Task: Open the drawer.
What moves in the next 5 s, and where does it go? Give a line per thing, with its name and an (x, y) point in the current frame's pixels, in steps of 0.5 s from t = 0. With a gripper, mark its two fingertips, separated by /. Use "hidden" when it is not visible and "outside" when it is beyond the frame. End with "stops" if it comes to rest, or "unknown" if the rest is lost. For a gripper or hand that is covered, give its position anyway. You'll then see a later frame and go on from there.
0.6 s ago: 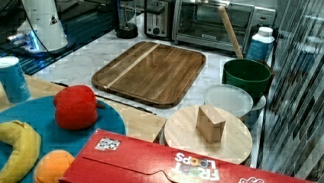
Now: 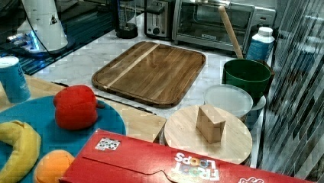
black robot gripper: outside outside (124, 35)/(150, 27) (115, 48)/(142, 38) (101, 69)/(129, 57) (102, 85)/(129, 70) (107, 94)/(132, 79) (102, 98)/(127, 85) (97, 103)/(122, 92) (92, 103)/(117, 93) (103, 102)/(129, 92)

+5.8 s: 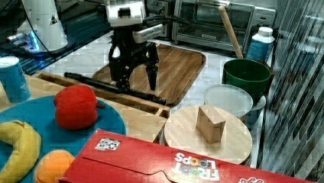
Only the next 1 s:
wooden drawer with black handle: (85, 120) (103, 101) (113, 90)
black robot gripper: (125, 99)/(153, 90) (143, 83)/(166, 75) (153, 73)/(173, 67)

